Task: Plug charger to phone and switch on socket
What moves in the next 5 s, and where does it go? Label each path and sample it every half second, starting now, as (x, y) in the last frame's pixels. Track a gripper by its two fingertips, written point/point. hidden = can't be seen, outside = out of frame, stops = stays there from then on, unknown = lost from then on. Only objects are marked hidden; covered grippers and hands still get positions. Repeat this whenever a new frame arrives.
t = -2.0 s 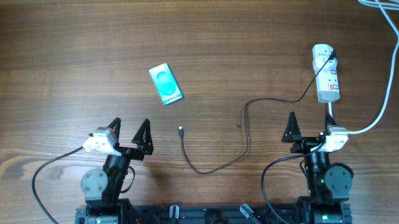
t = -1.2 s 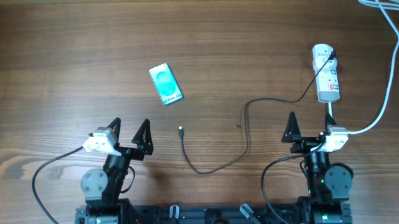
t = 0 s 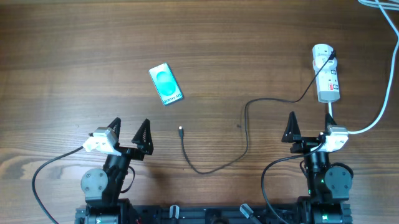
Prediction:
robot's left gripper: (120, 118)/(147, 120) (120, 118)/(147, 120) (120, 118)/(147, 120) (120, 118)/(147, 120) (120, 118)/(147, 120) (120, 118)/(147, 120) (120, 118)/(147, 120) (104, 107)/(133, 114) (97, 71)/(128, 76) (135, 98)/(154, 84) (138, 103)/(156, 87)

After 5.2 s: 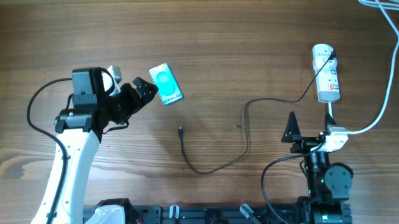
phone with blue screen: (166, 84) (166, 84) (166, 84) (166, 84) (166, 84) (166, 84) (166, 84) (166, 84) (166, 87) (167, 96) (162, 103)
robot's left gripper: (138, 105)/(157, 88) (137, 106)/(156, 90) (127, 111)/(147, 94) (120, 115)/(141, 98) (121, 116)/(140, 101) (124, 99)/(150, 83) (152, 87)/(177, 74) (152, 91)/(177, 80) (157, 100)/(177, 92) (159, 114)/(185, 106) (152, 110)/(173, 102)

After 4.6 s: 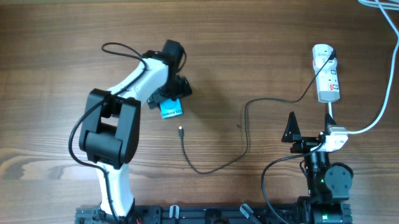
phone with blue screen: (168, 98) (161, 105) (160, 105) (159, 105) (158, 105) (156, 106) (157, 105) (159, 100) (160, 99) (160, 99) (164, 100)
robot's left gripper: (158, 106)/(184, 97) (150, 114)/(175, 105) (149, 108)/(175, 99) (149, 108)/(171, 102) (147, 107)/(171, 100) (148, 107)/(167, 103) (149, 107)/(166, 104) (153, 102)/(166, 95) (154, 102)/(167, 95) (154, 103)/(167, 96) (161, 104)/(174, 97)
robot's right gripper: (292, 113)/(325, 114) (292, 113)/(325, 114) (292, 113)/(325, 114) (292, 113)/(325, 114) (292, 113)/(325, 114) (292, 113)/(325, 114) (292, 113)/(325, 114) (277, 110)/(307, 104) (247, 77)/(265, 82) (167, 115)/(186, 111) (159, 110)/(169, 109)

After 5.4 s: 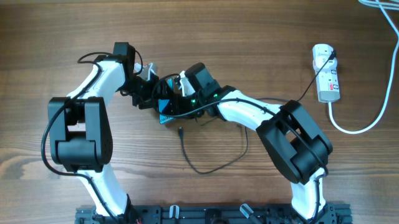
phone with blue screen: (165, 101) (164, 93) (166, 83) (163, 75) (158, 70) (158, 73) (160, 88) (163, 104) (165, 106) (158, 99) (146, 89)
robot's left gripper: (161, 104)/(174, 98) (159, 105)/(178, 96) (167, 82)/(171, 74) (164, 69)/(162, 64) (165, 67)/(164, 64) (164, 65)/(164, 64) (163, 89)/(163, 89) (164, 104)/(164, 104) (163, 105)/(163, 105) (163, 88)/(163, 88) (150, 86)/(151, 86)
robot's right gripper: (163, 113)/(169, 114) (166, 114)/(167, 114) (171, 98)/(171, 98) (168, 90)/(168, 90) (163, 86)/(163, 86) (162, 85)/(163, 85) (175, 103)/(190, 107) (188, 106)/(212, 109) (190, 106)/(214, 108) (193, 121)/(210, 120) (180, 133)/(195, 131)

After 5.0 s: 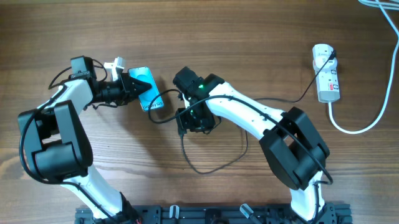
black charger cable: (246, 124) (246, 124) (246, 124) (246, 124) (240, 118) (236, 114) (236, 112) stops
robot's right gripper: (180, 133)/(195, 131) (179, 137)/(186, 137) (180, 138)/(185, 137) (184, 137)/(184, 137) (166, 128)/(167, 128) (159, 130)/(159, 130) (158, 124)/(158, 124) (161, 120)/(161, 119) (162, 122)/(163, 122) (162, 120)/(162, 120) (162, 118)/(163, 118)

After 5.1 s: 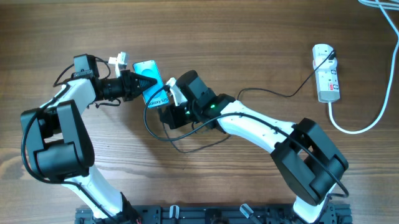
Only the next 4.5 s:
robot's right gripper: (162, 118)/(162, 118) (160, 117)/(160, 117) (162, 116)/(162, 115) (158, 107)/(170, 103) (164, 116)/(182, 110) (158, 123)/(176, 117) (165, 121)/(170, 119) (165, 119)/(165, 119) (163, 116)/(164, 116) (160, 108)/(184, 105)

